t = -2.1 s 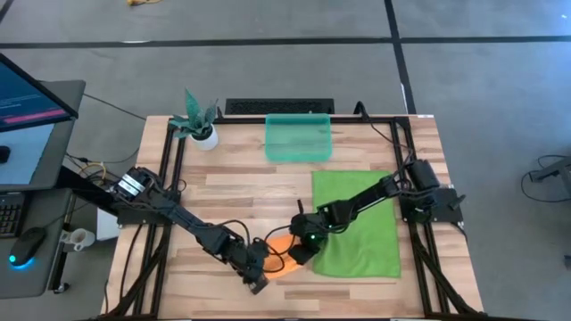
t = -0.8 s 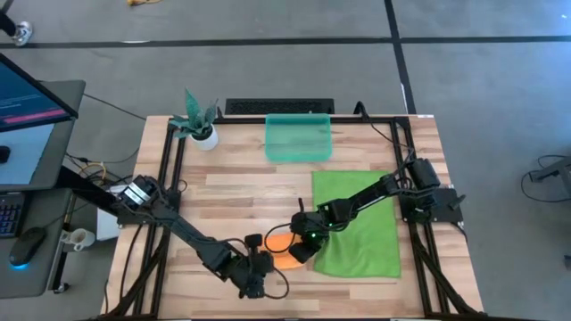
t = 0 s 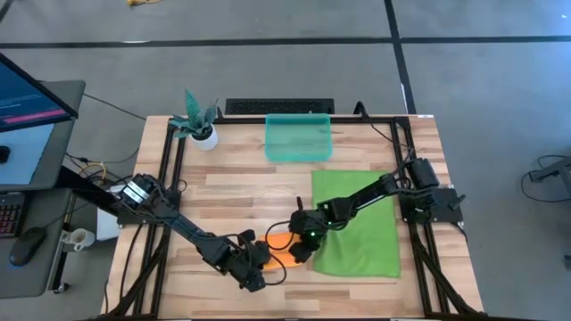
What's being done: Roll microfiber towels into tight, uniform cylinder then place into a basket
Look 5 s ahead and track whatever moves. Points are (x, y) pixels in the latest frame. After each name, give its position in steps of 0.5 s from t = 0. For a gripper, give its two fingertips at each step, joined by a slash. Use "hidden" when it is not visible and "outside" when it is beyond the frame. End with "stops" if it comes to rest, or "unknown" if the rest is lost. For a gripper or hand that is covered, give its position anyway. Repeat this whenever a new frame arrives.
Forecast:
green microfiber towel: (355, 224) (354, 221) (353, 220) (352, 219) (354, 217) (362, 208) stops
robot's right gripper: (296, 260)/(301, 256) (296, 253)/(299, 248) (306, 254)/(308, 247) (319, 237)/(321, 230) (325, 230)/(328, 224) (338, 207)/(341, 202) (306, 239)/(307, 232) (289, 256)/(289, 255) (293, 255)/(293, 255) stops

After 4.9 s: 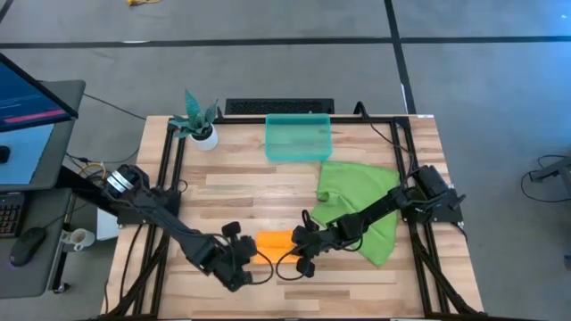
robot's left gripper: (255, 251)/(255, 251) (273, 253)/(273, 253) (275, 255)/(275, 255) (268, 254)/(268, 254) (267, 254)/(267, 254) (267, 254)/(267, 254) (267, 253)/(267, 253) (268, 253)/(268, 253) (268, 253)/(268, 253) stops
robot's right gripper: (294, 253)/(294, 253) (293, 253)/(294, 253) (293, 251)/(293, 251) (293, 253)/(293, 251) (293, 255)/(294, 251) (304, 255)/(304, 251) (304, 273)/(303, 267) (302, 269)/(298, 258) (294, 263)/(289, 252) (294, 255)/(292, 243) (294, 252)/(294, 250)

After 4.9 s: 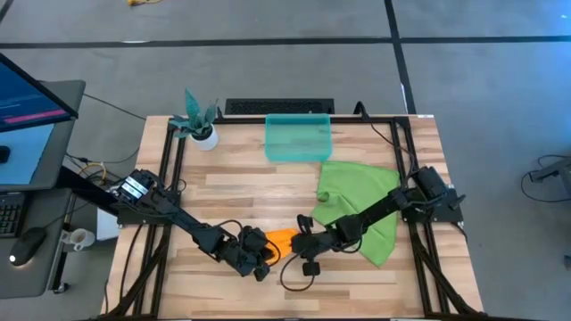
orange microfiber towel: (277, 245) (277, 244) (276, 244) (276, 244) (277, 244) (278, 245) (283, 256) (285, 261) (283, 259) stops
robot's left gripper: (269, 252)/(271, 255) (270, 253)/(271, 259) (263, 247)/(263, 254) (262, 250)/(262, 260) (264, 249)/(265, 263) (259, 251)/(261, 260) (259, 272)/(259, 273) (259, 274)/(260, 275) (256, 271)/(257, 272) (247, 265)/(249, 273) (261, 265)/(261, 275)
robot's right gripper: (294, 252)/(294, 248) (294, 252)/(294, 250) (293, 250)/(293, 248) (293, 250)/(293, 248) (293, 251)/(293, 248) (295, 254)/(295, 252) (301, 274)/(300, 273) (300, 262)/(301, 261) (296, 257)/(297, 257) stops

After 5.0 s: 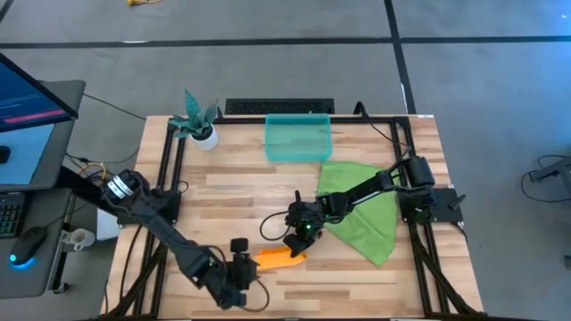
robot's left gripper: (261, 265)/(261, 275) (273, 259)/(273, 260) (267, 253)/(267, 253) (267, 255)/(267, 255) (269, 257)/(269, 257) (268, 264)/(268, 264) (267, 261)/(267, 261) (269, 256)/(269, 256) (263, 259)/(263, 259) stops

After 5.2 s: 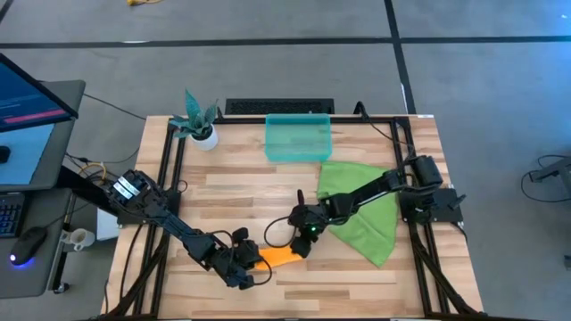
robot's left gripper: (259, 260)/(259, 260) (259, 260)/(259, 260) (259, 260)/(259, 260) (259, 260)/(259, 260) (259, 260)/(259, 260) (259, 259)/(260, 262) (259, 250)/(260, 258) (272, 253)/(272, 255) (270, 255)/(270, 255) stops
robot's right gripper: (293, 252)/(297, 245) (300, 244)/(304, 237) (291, 257)/(293, 247) (293, 253)/(293, 252) (298, 251)/(298, 251) (299, 251)/(299, 250) (299, 251)/(299, 250) (299, 251)/(299, 250) (299, 251)/(299, 250) (299, 253)/(300, 249) (307, 239)/(308, 234)

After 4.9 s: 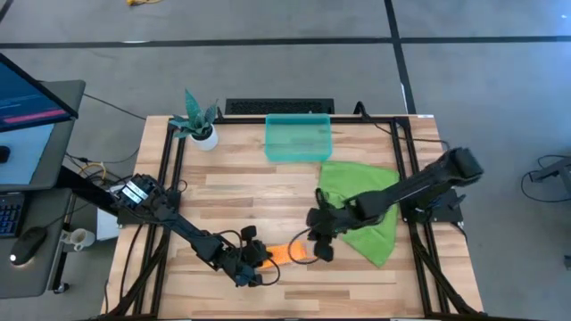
robot's left gripper: (268, 256)/(268, 256) (268, 256)/(268, 256) (268, 255)/(268, 255) (268, 255)/(268, 255) (270, 252)/(270, 252) (269, 249)/(269, 249) (259, 248)/(259, 249) (263, 238)/(266, 251) (268, 239)/(272, 251) (269, 249)/(271, 262) (271, 258)/(271, 259)
robot's right gripper: (308, 241)/(309, 237) (297, 238)/(298, 232) (289, 257)/(286, 242) (290, 257)/(289, 243) (296, 259)/(295, 248) (298, 253)/(298, 252) stops

